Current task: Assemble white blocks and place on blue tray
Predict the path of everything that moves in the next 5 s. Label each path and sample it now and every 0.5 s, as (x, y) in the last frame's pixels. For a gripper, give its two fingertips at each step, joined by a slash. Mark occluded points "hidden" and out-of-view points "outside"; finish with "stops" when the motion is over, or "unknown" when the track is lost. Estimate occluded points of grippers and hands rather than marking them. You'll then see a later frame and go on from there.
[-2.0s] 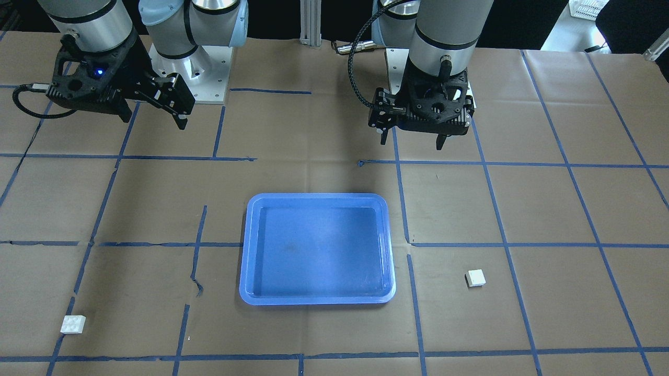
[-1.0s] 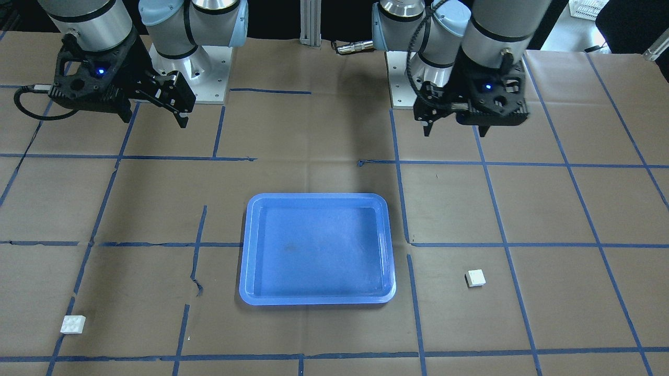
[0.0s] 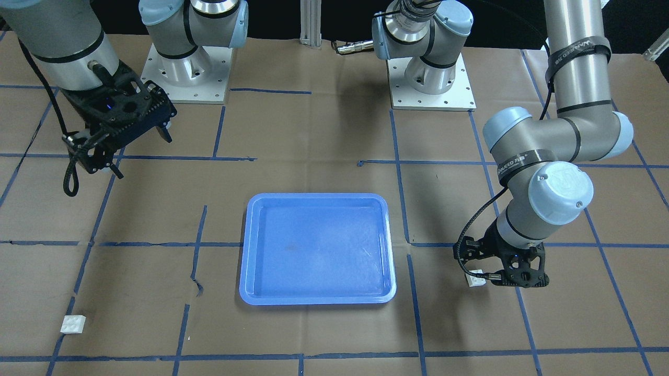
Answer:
white block: (476, 278) (476, 278) (476, 278) (462, 273) (413, 256) (364, 238) (333, 228) (320, 230) stops
white block: (73, 325) (73, 325) (73, 325) (73, 325) (73, 325) (73, 325) (73, 325) (69, 321) (61, 323) (66, 315) (128, 296)
robot's left gripper: (503, 262)/(462, 260) (492, 272)/(455, 271) (486, 276)/(462, 276) (481, 277)/(466, 277) (430, 265)/(415, 259) (368, 243)/(360, 231) (337, 236)/(337, 223) (321, 237)/(322, 224) (320, 241)/(320, 227) (322, 247)/(322, 214) (360, 208)/(353, 170)
robot's right gripper: (165, 143)/(120, 176) (104, 169)/(72, 214) (33, 210)/(10, 262) (20, 261)/outside (55, 288)/(40, 335) (75, 295)/(64, 339) (79, 299)/(69, 341) (78, 314)/(74, 331) (69, 317)/(64, 334) (72, 308)/(67, 326) (128, 276)/(125, 294)

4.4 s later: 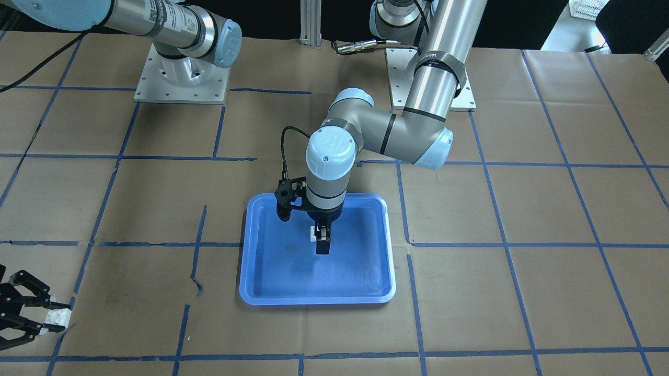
white block: (59, 317) (120, 298) (182, 279) (237, 260) (276, 245) (296, 237) (301, 234) stops
robot's left gripper: (321, 248)/(321, 216) (355, 217)/(348, 179) (401, 164)/(375, 127) (463, 148)/(413, 132) (477, 116)/(425, 108) (490, 106)/(437, 101) (513, 104)/(459, 101) (517, 100)/(462, 97) (508, 100)/(455, 96) (494, 100)/(441, 95) (483, 120)/(431, 114)
robot's right gripper: (69, 310)/(64, 328) (120, 280)/(116, 297) (187, 265)/(184, 281) (249, 256)/(247, 271) (290, 241)/(288, 255) (304, 231)/(302, 244) (310, 227)/(308, 239) stops

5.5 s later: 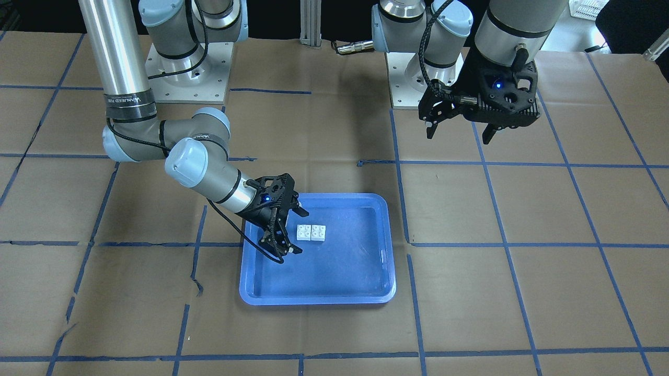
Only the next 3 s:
robot's left gripper: (481, 142)/(431, 138) (476, 168)/(427, 168) (476, 168)/(427, 169) (481, 140)/(432, 141) (483, 127)/(433, 129) (482, 121)/(432, 122) (480, 121)/(430, 120)
robot's right gripper: (307, 218)/(301, 250) (289, 211)/(277, 247) (254, 193)/(231, 230) (209, 173)/(172, 205) (173, 143)/(122, 160) (174, 122)/(118, 124) (180, 120)/(125, 120)

